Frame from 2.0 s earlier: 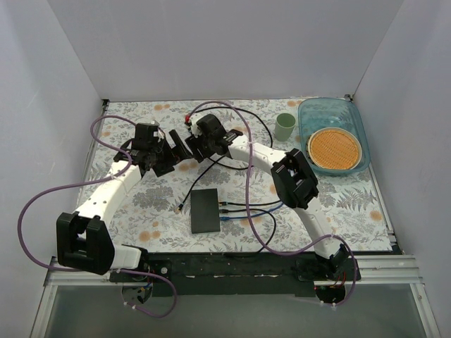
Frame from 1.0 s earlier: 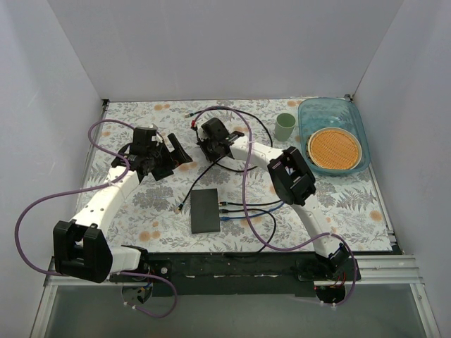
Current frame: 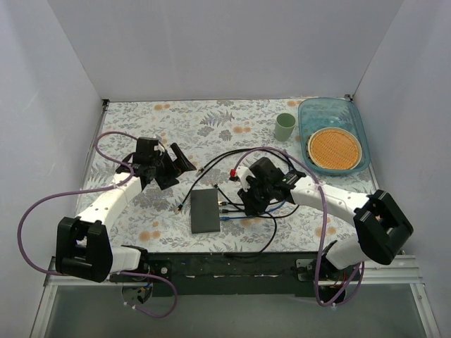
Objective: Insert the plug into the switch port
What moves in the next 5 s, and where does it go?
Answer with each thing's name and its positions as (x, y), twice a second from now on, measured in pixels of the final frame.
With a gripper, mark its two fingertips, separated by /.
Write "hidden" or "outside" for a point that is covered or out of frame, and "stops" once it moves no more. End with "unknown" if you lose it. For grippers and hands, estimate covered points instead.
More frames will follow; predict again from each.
robot's left gripper: (178, 181)/(195, 168) (184, 189)/(199, 176) (187, 190)/(201, 177) (188, 191)/(202, 178) (196, 190)/(210, 177) (198, 171)/(210, 159) (205, 166)/(213, 158) (212, 166)/(214, 164) (215, 164)/(216, 163) (214, 160)/(215, 159) (214, 160)/(215, 159)
robot's right gripper: (246, 213)/(247, 210) (229, 200)/(235, 192) (221, 194)/(226, 188) (223, 197)/(225, 195) (229, 185)/(229, 185) (230, 182)/(230, 182) (228, 182)/(228, 182) (228, 182)/(228, 182) (222, 183)/(229, 175) (214, 175)/(220, 169) (216, 172)/(219, 169)

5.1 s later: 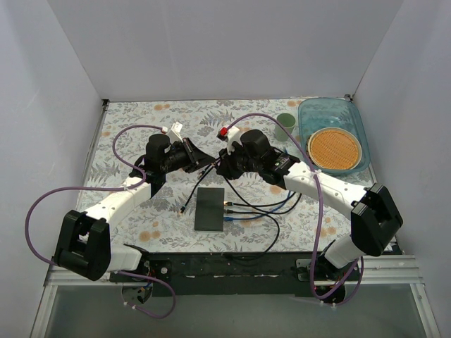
black cable with plugs: (252, 179) (252, 179) (257, 182) (259, 185) (259, 186) (258, 187) stops
black power cable: (254, 235) (254, 235) (254, 235) (253, 236) (251, 237) (247, 240) stops
robot's left gripper: (214, 160)/(215, 159) (211, 163)/(220, 157) (198, 178)/(214, 168) (194, 196)/(210, 186) (204, 187)/(218, 177) (206, 182)/(221, 172) (192, 185)/(210, 176) (193, 197)/(209, 188) (195, 197)/(211, 187) stops
robot's right gripper: (216, 171)/(219, 169) (219, 169)/(219, 169) (236, 183)/(236, 183) (243, 197)/(243, 197) (239, 199)/(239, 199) (232, 207)/(232, 207) stops

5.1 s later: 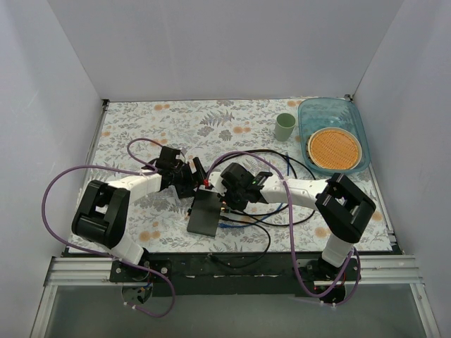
black network switch: (204, 213) (204, 213) (204, 211) (204, 210) (203, 209) (205, 207) stops
robot's left gripper: (197, 194)/(213, 184) (199, 192)/(214, 184) (200, 191)/(214, 183) (200, 190)/(212, 184) (200, 189)/(211, 183) (198, 185)/(214, 176) (186, 175)/(204, 163) (172, 150)/(193, 143) (163, 146)/(185, 139) (156, 141)/(180, 134) (157, 141)/(181, 134)
robot's right gripper: (232, 206)/(232, 206) (232, 205)/(232, 205) (231, 204)/(231, 204) (230, 203)/(230, 203) (229, 202)/(229, 202) (229, 197)/(231, 195) (225, 183)/(240, 169) (240, 167)/(263, 152) (258, 163)/(283, 153) (288, 148)/(316, 144) (285, 152)/(311, 146)

